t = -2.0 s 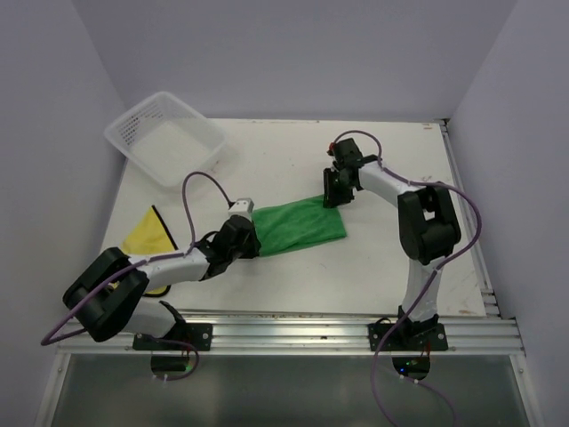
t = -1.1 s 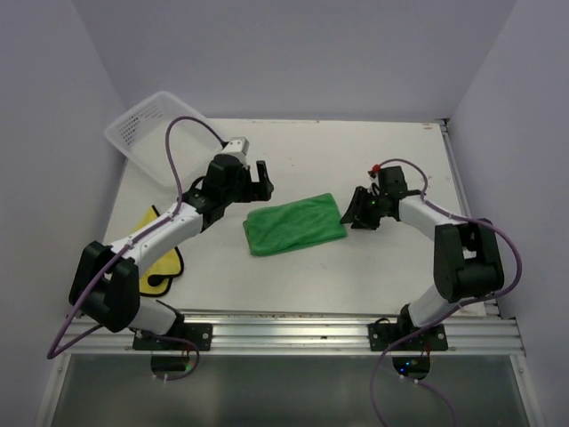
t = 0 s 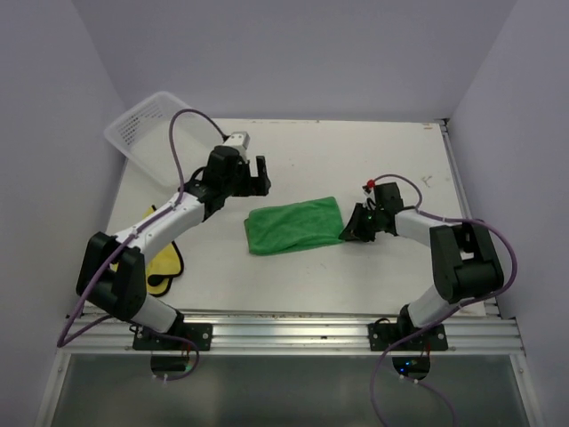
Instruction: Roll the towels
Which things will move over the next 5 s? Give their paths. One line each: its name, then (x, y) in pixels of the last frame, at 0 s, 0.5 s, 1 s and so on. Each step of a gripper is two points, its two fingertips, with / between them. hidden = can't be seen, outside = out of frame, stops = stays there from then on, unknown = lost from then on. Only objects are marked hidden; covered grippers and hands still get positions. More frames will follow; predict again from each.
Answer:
green towel: (294, 226) (300, 232) (303, 233) stops
robot's left gripper: (242, 184)/(270, 184) (301, 183)/(326, 188) (336, 203)/(356, 204) (340, 211)/(356, 211) (342, 210)/(355, 211) (333, 206)/(350, 209) (333, 204)/(351, 207) (341, 212)/(359, 216) (343, 214)/(352, 216) (343, 213)/(347, 214) (340, 209)/(344, 209)
robot's right gripper: (340, 238)/(341, 238) (345, 250)/(346, 250) (347, 250)/(348, 250) (347, 250)/(348, 250) (347, 250)/(348, 250) (347, 250)/(348, 250) (347, 250)/(348, 250) (347, 250)/(348, 250) (347, 250)/(348, 250) (345, 251)/(346, 251) (349, 243)/(350, 244)

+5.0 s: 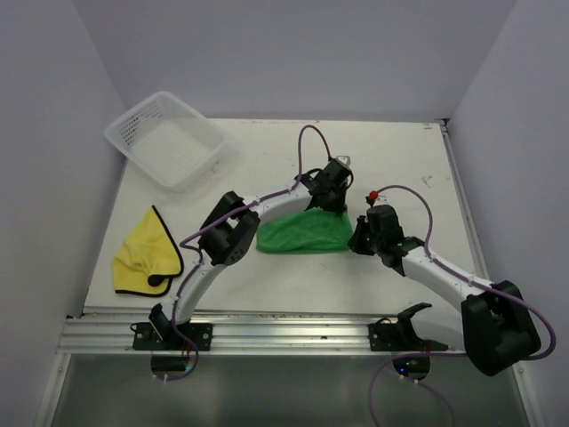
green towel: (305, 230) (304, 233) (302, 236) (298, 235) (294, 234) (292, 234) (292, 233) (291, 233) stops
robot's left gripper: (340, 209)/(344, 209) (332, 190)/(335, 190) (332, 192)/(336, 192) (321, 191)/(324, 191) (309, 209)/(309, 209) (302, 220)/(302, 220) stops
robot's right gripper: (350, 243)/(351, 243) (352, 249)/(354, 248) (350, 248)/(351, 248) (341, 249)/(342, 249) (334, 250)/(335, 250) (333, 252)/(334, 252) (331, 251)/(332, 250) (328, 250)/(329, 249) (328, 249)/(329, 248) (323, 250)/(324, 249) (322, 250)/(322, 249)

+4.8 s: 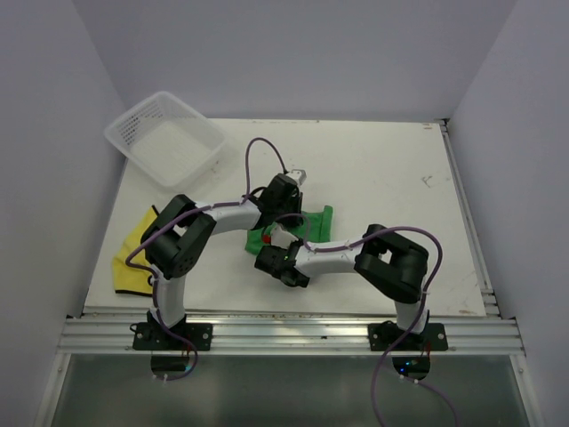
robot's left gripper: (303, 223)/(303, 223) (300, 208)/(306, 210) (318, 201)/(323, 203) (326, 216)/(328, 217) (327, 220)/(329, 221) (321, 223)/(323, 224) (319, 223)/(321, 223) stops
robot's right gripper: (322, 251)/(323, 250) (320, 250)/(321, 249) (321, 249)/(321, 248) (320, 249)/(321, 248) (320, 249)/(321, 248) (321, 248)/(321, 247) (321, 251)/(323, 246) (325, 263)/(332, 255) (317, 247)/(332, 242) (327, 238)/(341, 239) (321, 235)/(333, 240)

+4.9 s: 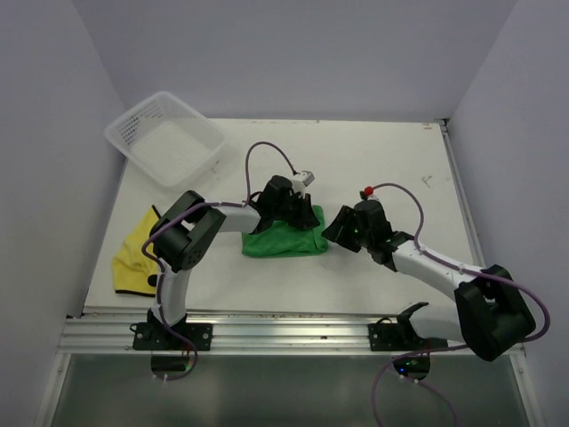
green towel: (284, 232) (284, 232) (284, 233) (284, 233) (284, 236) (284, 241) (282, 243) (279, 244) (274, 245) stops
robot's left gripper: (317, 223)/(318, 223) (317, 223)/(318, 223) (317, 223)/(318, 223) (319, 218)/(321, 218) (317, 211)/(318, 211) (311, 211)/(312, 211) (306, 213)/(308, 213) (299, 212)/(300, 212) (285, 202)/(286, 202) (281, 203)/(283, 203) (300, 213)/(302, 213)
robot's right gripper: (323, 234)/(335, 239) (318, 241)/(329, 247) (321, 247)/(324, 249) (323, 247)/(325, 247) (324, 247)/(327, 247) (324, 252)/(327, 251) (323, 252)/(325, 251) (316, 252)/(319, 250) (309, 251)/(311, 249) stops

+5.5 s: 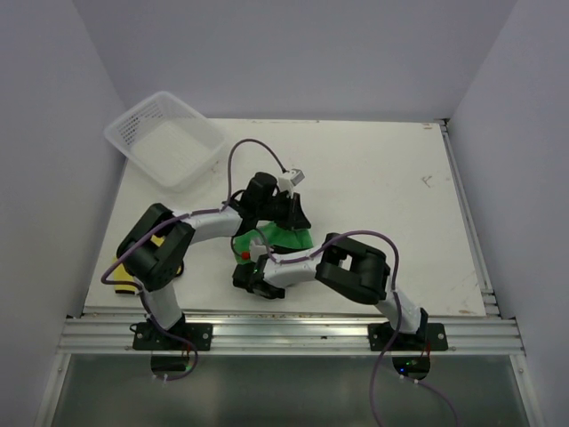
green towel: (272, 246) (272, 246) (272, 248) (271, 251) (270, 253) (270, 253) (270, 253) (270, 253) (269, 252) (270, 256) (269, 260)
robot's left gripper: (309, 225)/(310, 225) (305, 232)/(305, 233) (302, 232)/(302, 232) (301, 233)/(301, 233) (300, 233)/(300, 233) (299, 233)/(299, 233) (299, 233)/(299, 233) (299, 233)/(299, 233) (299, 233)/(299, 233) (299, 234)/(299, 234) (296, 223)/(296, 223)
robot's right gripper: (307, 253)/(308, 251) (308, 253)/(308, 250) (307, 254)/(310, 249) (310, 263)/(319, 252) (306, 259)/(322, 250) (307, 241)/(321, 242) (306, 242)/(317, 245) (304, 250)/(312, 252) (305, 252)/(308, 253) (307, 255)/(310, 254) (307, 257)/(310, 256)

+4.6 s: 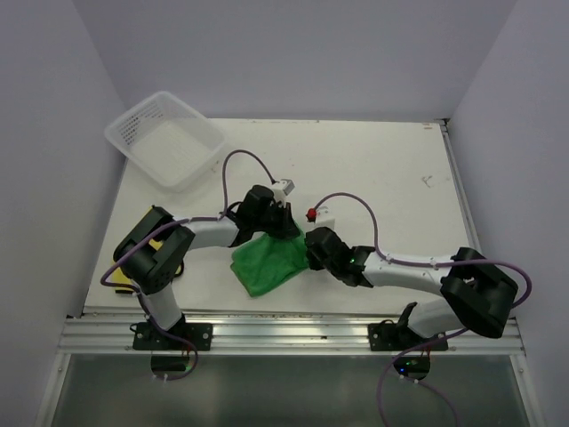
green towel: (270, 258) (268, 260) (264, 262) (263, 263) (262, 264) (262, 266) (261, 267) (261, 268) stops
robot's left gripper: (299, 232)/(299, 232) (295, 222)/(295, 222) (293, 222)/(293, 222) (284, 239)/(284, 239) (282, 244)/(282, 244) (281, 244)/(281, 244) (281, 244)/(281, 244) (279, 245)/(279, 245) (278, 245)/(278, 245) (284, 234)/(284, 234) (282, 229)/(282, 229)
robot's right gripper: (308, 254)/(312, 254) (305, 258)/(308, 257) (291, 264)/(293, 262) (289, 267)/(291, 264) (290, 268)/(293, 264) (287, 262)/(297, 254) (292, 253)/(308, 250) (285, 267)/(300, 264) (289, 268)/(294, 266) (293, 265)/(297, 262) (282, 272)/(286, 268)

